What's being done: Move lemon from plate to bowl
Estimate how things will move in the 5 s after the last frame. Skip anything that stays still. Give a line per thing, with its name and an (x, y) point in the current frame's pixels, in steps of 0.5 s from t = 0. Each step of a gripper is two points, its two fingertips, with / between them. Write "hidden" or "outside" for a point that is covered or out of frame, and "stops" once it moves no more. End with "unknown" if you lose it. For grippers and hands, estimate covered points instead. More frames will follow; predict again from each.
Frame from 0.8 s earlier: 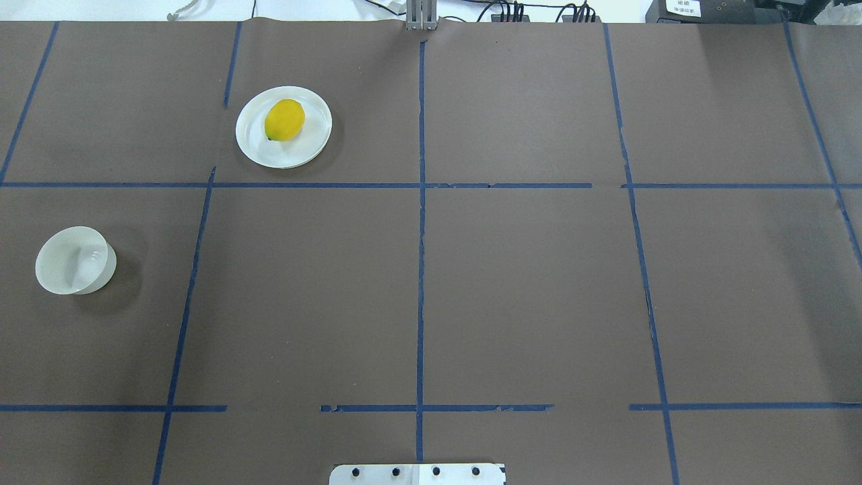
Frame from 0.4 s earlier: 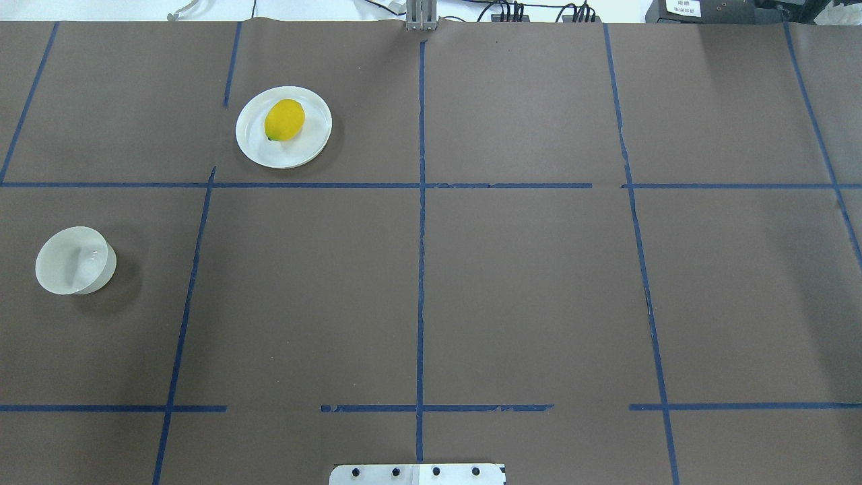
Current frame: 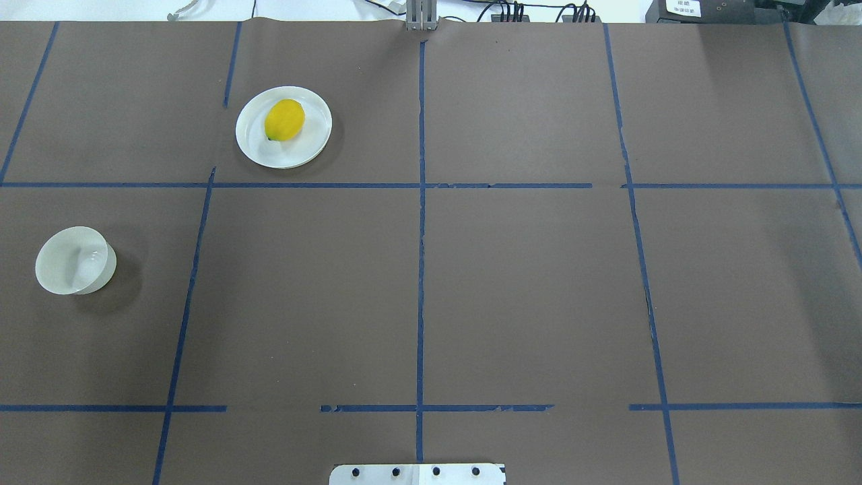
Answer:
yellow lemon: (284, 120) (284, 120) (284, 120) (284, 120) (284, 120) (284, 120) (283, 121) (278, 115) (271, 106) (221, 129) (133, 179)
robot's left gripper: outside outside (45, 143)/(101, 152) (179, 122)/(231, 126) (245, 105)/(293, 108) (254, 110)/(299, 114) (258, 117)/(301, 121) (263, 126)/(305, 130) (270, 124)/(300, 126) (225, 119)/(257, 120) (115, 184)/(151, 185)

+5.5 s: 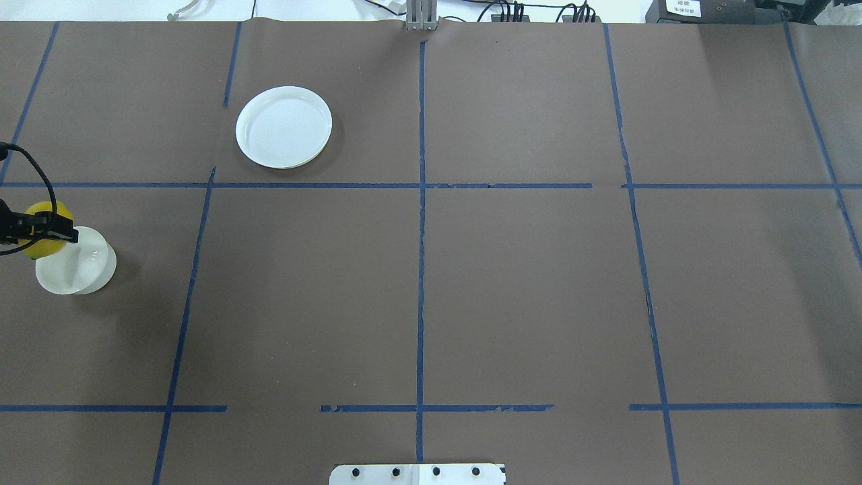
yellow lemon: (46, 229) (48, 244) (57, 264) (65, 266) (60, 269) (66, 265) stops
robot's left gripper: (38, 237)/(75, 235) (36, 257)/(73, 254) (33, 259)/(82, 256) (35, 258)/(88, 258) outside/(43, 230) outside outside outside outside stops

